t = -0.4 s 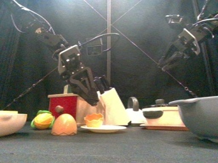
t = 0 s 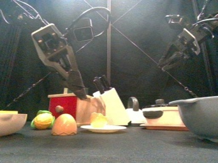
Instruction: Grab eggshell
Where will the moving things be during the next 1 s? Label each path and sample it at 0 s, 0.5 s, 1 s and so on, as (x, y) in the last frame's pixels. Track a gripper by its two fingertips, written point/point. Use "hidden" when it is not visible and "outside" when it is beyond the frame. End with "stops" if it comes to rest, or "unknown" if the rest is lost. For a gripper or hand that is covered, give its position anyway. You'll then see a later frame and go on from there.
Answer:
left gripper: (83, 99)/(86, 98) (62, 116)/(72, 118) (60, 127)/(71, 125)

